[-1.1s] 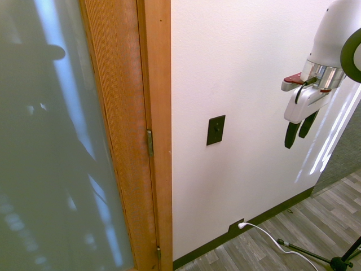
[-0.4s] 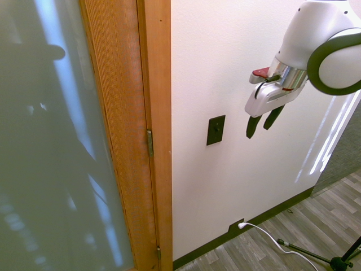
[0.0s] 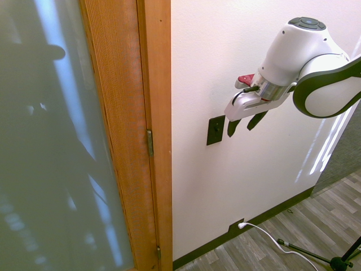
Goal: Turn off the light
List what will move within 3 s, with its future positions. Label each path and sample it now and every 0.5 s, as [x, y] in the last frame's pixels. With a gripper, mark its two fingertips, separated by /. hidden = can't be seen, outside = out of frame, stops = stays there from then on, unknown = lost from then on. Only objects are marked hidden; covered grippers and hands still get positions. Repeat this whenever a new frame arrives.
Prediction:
robot gripper: [230, 137]/[249, 130] [222, 133]/[243, 128] [219, 131]/[235, 127] [218, 130]/[227, 127] [217, 129]/[220, 128] stops

